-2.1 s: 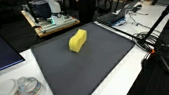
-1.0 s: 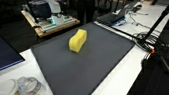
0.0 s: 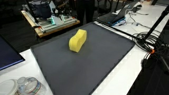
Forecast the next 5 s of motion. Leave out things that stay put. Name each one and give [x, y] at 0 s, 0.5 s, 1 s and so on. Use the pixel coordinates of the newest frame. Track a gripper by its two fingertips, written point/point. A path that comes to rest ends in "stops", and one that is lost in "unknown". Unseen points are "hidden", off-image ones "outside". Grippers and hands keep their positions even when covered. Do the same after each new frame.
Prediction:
gripper: [62, 20]/[70, 16] [62, 20]/[70, 16] [54, 24]/[63, 20] [48, 29]/[59, 23] [49, 35]/[59, 27] [51, 37]/[62, 29] [59, 36]/[68, 27] [69, 32]/[73, 23] [78, 28]/[82, 22] [84, 24]/[90, 21] [84, 18]/[93, 19]

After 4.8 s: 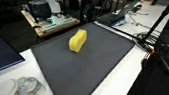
gripper: [84, 21]/[92, 20] [85, 16]/[95, 18] [91, 12]/[100, 13] [91, 12]/[99, 13] [90, 13]/[98, 13] [83, 13]/[91, 12] [76, 18]/[84, 15] [75, 19]/[83, 16] [75, 26]/[84, 23] [75, 31]/[84, 27] [75, 34]/[84, 31]

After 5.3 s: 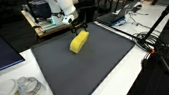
yellow sponge: [79, 41] [80, 43] [80, 43] [77, 39] [76, 27] [77, 13] [77, 3] [77, 0] hidden hidden hidden
gripper: [78, 35]/[86, 32] [82, 36]/[87, 34] [83, 36]/[84, 36] [80, 33]/[80, 32] [78, 23]/[78, 23] [76, 13]/[77, 13] [75, 0]/[76, 1] outside outside outside outside

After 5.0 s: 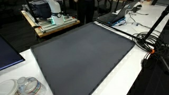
gripper: outside outside outside outside outside [88, 3]/[93, 4] [94, 9]/[98, 10] [100, 12]/[104, 15] [102, 16]/[106, 18] [97, 20]/[101, 20] [89, 23]/[92, 22]

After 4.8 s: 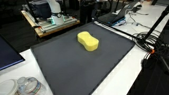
gripper: [93, 22]/[97, 21] [83, 24]/[86, 22] [81, 24]/[85, 21] [69, 23]/[74, 17] [67, 22]/[73, 15] [70, 30]/[76, 22] [74, 36]/[81, 27] [86, 38]/[93, 28] [96, 37]/[99, 28] [105, 34]/[102, 25] [107, 31]/[101, 23]

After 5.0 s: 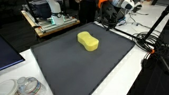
gripper: [107, 31]/[101, 23] [108, 29]/[100, 22] [112, 23]/[102, 17] [106, 15]/[97, 10] [98, 10]/[92, 5] [90, 12]/[86, 6] [82, 19]/[83, 13] [81, 25]/[84, 20] [78, 33]/[85, 29] [76, 38]/[84, 35] [78, 39]/[85, 35]

